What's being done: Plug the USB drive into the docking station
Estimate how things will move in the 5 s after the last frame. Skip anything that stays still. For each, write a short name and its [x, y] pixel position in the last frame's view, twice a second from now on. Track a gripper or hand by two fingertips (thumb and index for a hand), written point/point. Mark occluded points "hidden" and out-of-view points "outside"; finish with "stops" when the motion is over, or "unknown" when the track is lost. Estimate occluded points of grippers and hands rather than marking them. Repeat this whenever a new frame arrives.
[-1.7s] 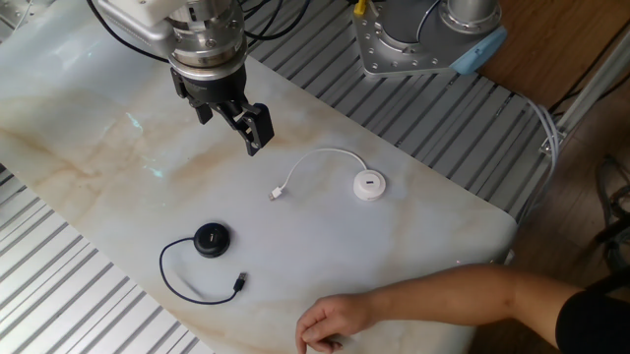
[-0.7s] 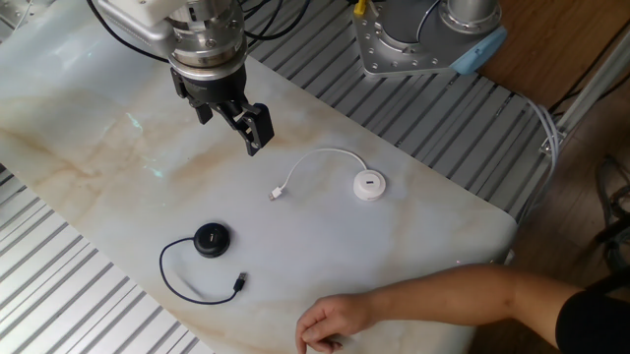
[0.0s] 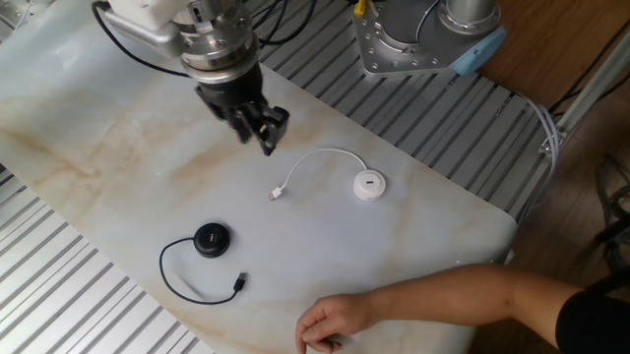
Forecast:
human hand: [332, 350]/[301, 352] [332, 350]/[301, 352] [332, 350]/[301, 352] [332, 350]/[301, 352] [332, 350]/[301, 352] [332, 350]/[301, 352] [332, 350]/[301, 352] [332, 350]/[301, 352] [332, 350]/[301, 352] [332, 350]/[302, 352] [334, 312]/[316, 311]
gripper: [260, 145]/[260, 144] [271, 145]/[270, 145] [252, 141]/[252, 141] [243, 144]/[242, 144] [248, 143]/[247, 143] [252, 142]/[251, 141] [254, 143]/[253, 143] [245, 145]/[245, 145] [260, 141]/[260, 141] [265, 164]/[265, 163] [260, 179]/[260, 178]

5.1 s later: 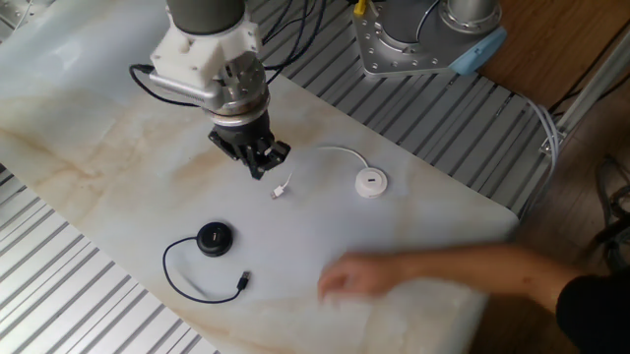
white round USB hub with cable: [361, 179] [329, 197] [330, 205] [339, 202] [340, 217] [343, 199] [333, 206] [332, 192] [335, 178] [333, 196] [333, 208]
human hand: [335, 299]/[321, 298] [331, 233]/[319, 209] [339, 224]/[325, 197] [344, 221]/[333, 196] [349, 237]/[334, 210] [345, 217]/[338, 190] [339, 226]/[327, 201] [337, 211]/[329, 187] [337, 198]/[332, 171] [336, 205]/[327, 184] [311, 182]/[306, 155]
gripper: [261, 176]/[260, 175] [268, 171]/[268, 171] [266, 196]/[266, 196] [240, 188]/[239, 188] [244, 190]/[244, 190] [247, 192]/[246, 191] [237, 189]/[236, 188] [209, 163]/[208, 162] [220, 159]/[220, 159] [244, 176]/[243, 176] [240, 189]/[239, 188]

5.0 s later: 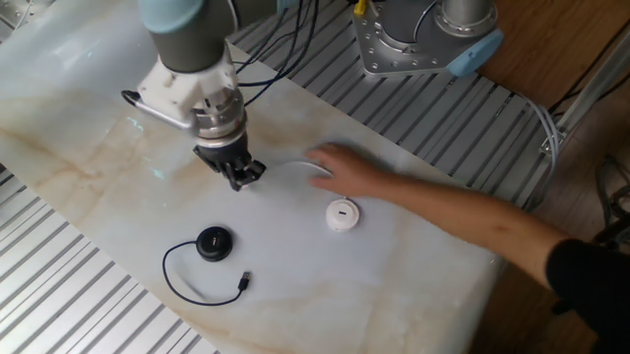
white round USB hub with cable: [333, 208] [331, 206] [328, 206] [332, 203] [338, 203] [339, 200] [334, 193] [327, 190] [324, 186] stops
human hand: [311, 182]/[306, 155] [304, 165]/[302, 155] [301, 158]/[300, 155] [303, 163]/[303, 165] [305, 167]/[307, 173] [306, 159]/[309, 160] [305, 149]/[309, 145] [297, 148]/[300, 144] stops
gripper: [240, 189]/[239, 188] [234, 183]/[217, 176] [231, 178]/[214, 170] [239, 180]/[223, 171] [247, 182]/[232, 173] [249, 182]/[233, 173] [250, 183]/[235, 173] [255, 184]/[241, 175] [258, 183]/[245, 175] stops

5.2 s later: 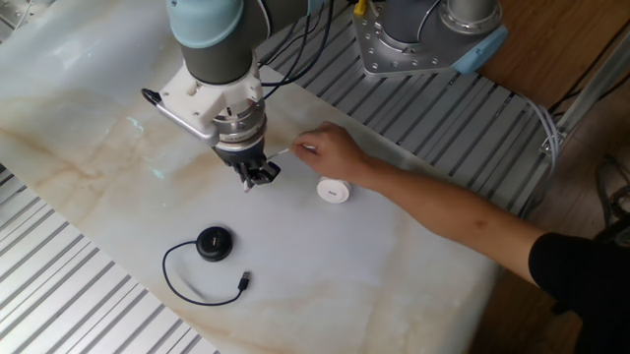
white round USB hub with cable: [323, 184] [321, 183] [318, 174] [316, 176] [310, 182] [296, 188] [286, 192] [282, 190] [271, 193] [252, 195] [234, 198]
human hand: [292, 147]/[296, 143] [291, 149]/[288, 144] [285, 286]/[276, 281] [282, 294]/[276, 290] [279, 294]/[273, 289] stops
gripper: [254, 183]/[249, 180] [245, 181]/[245, 181] [240, 183]/[239, 183] [234, 187]/[233, 187] [227, 203]/[226, 203] [212, 214]/[211, 214] [208, 226]/[207, 226] [211, 223]/[210, 223] [185, 218]/[184, 217] [154, 215]/[153, 215] [131, 213]/[130, 212]

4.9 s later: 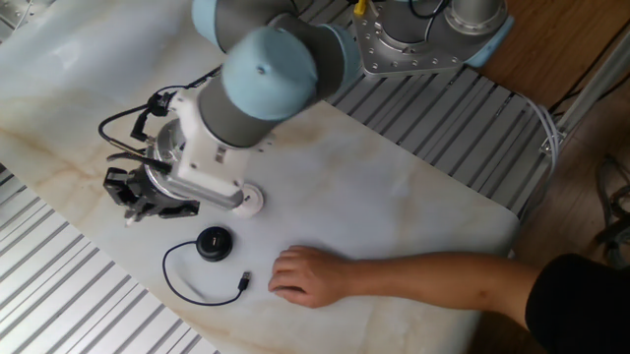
white round USB hub with cable: [237, 198] [219, 199] [213, 200] [221, 200] [234, 201] [247, 204] [259, 207] [263, 210] stops
human hand: [276, 293]/[269, 288] [276, 293]/[269, 288] [246, 266]/[238, 257] [238, 275]/[239, 267] [245, 286]/[243, 279] [253, 295]/[245, 288] [259, 302]/[247, 295] stops
gripper: [137, 214]/[136, 213] [114, 210]/[113, 209] [110, 208]/[109, 208] [148, 216]/[147, 215] [189, 217]/[188, 217] [211, 218]/[211, 218] [213, 227]/[212, 226] [215, 230]/[215, 230] stops

